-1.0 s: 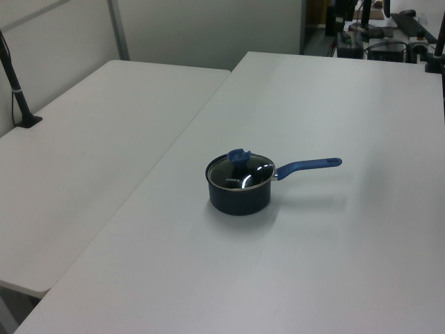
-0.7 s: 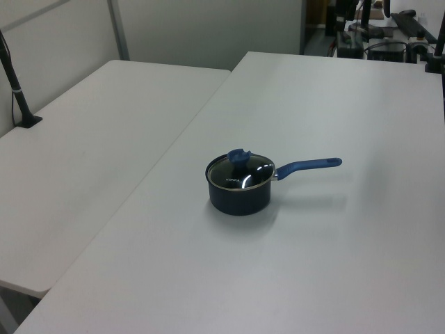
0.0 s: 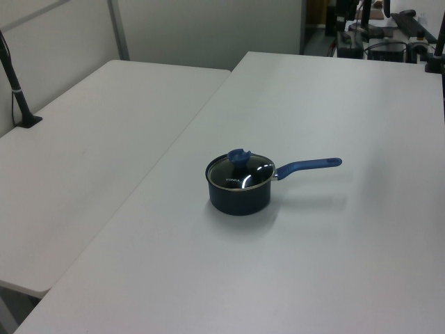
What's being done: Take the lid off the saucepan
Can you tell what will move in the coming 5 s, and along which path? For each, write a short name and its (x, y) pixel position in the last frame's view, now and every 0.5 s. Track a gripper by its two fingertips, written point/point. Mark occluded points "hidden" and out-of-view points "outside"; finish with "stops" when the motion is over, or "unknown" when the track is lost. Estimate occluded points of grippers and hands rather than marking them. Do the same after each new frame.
glass lid with blue knob: (241, 170) (241, 170) (241, 170) (241, 170) (240, 169) (237, 166) (273, 112) (318, 124) (323, 138) (323, 142) (323, 142)
gripper: (351, 21)/(341, 31) (337, 34)/(328, 45) (289, 95)/(268, 105) (257, 138)/(233, 148) (248, 155)/(224, 166) (241, 156)/(227, 163) (276, 101)/(263, 109) (318, 113)/(311, 123) (326, 127)/(321, 138) (320, 100)/(305, 114) (336, 36)/(316, 46)

